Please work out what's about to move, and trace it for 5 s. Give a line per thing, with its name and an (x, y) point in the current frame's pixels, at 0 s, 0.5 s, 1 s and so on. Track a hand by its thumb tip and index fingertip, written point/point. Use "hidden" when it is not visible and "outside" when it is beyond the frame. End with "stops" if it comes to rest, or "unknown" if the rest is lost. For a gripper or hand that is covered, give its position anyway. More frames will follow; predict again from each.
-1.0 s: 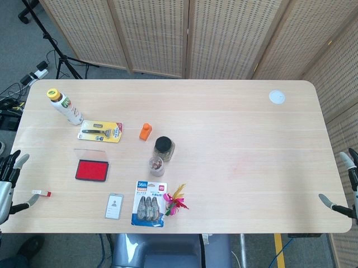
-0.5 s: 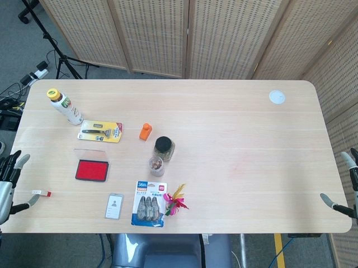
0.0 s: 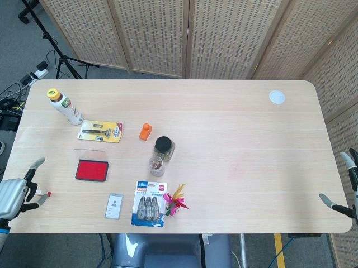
small white stamp with red tip: (41, 193) (41, 193) (41, 193) (41, 193) (41, 193) (41, 193) (41, 193) (43, 193) (56, 177) (69, 167) (79, 168)
left robot hand: (47, 195)/(44, 159) (49, 195)/(53, 175) (45, 195)/(48, 184) (41, 195)/(43, 186) (42, 195)/(43, 188) (37, 195)/(37, 187) (37, 195)/(37, 189) (38, 195)/(39, 190) (50, 179)/(51, 174) (66, 168)/(66, 163) (76, 170)/(77, 165)
right robot hand: (320, 194)/(341, 152) (320, 194)/(341, 152) (321, 194)/(343, 152) (323, 194)/(346, 152) (323, 194)/(347, 152) (323, 194)/(347, 152) (322, 194)/(345, 152) (322, 194)/(344, 152) (322, 193)/(345, 152) (324, 192)/(349, 150) (326, 192)/(351, 150)

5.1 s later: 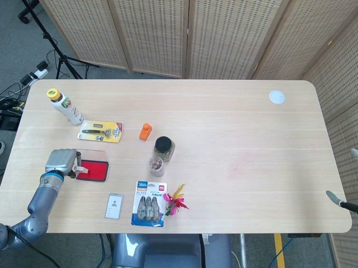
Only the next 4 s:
small white stamp with red tip: (81, 169) (84, 169) (84, 170) (84, 170) (73, 166) (59, 174) (56, 178) stops
left robot hand: (78, 171)/(79, 166) (82, 171)/(83, 165) (82, 171)/(83, 166) (82, 171)/(84, 166) (70, 168)/(71, 163) (55, 176)/(56, 171) (53, 179)/(54, 174) (55, 181)/(56, 175) (56, 181)/(58, 174)

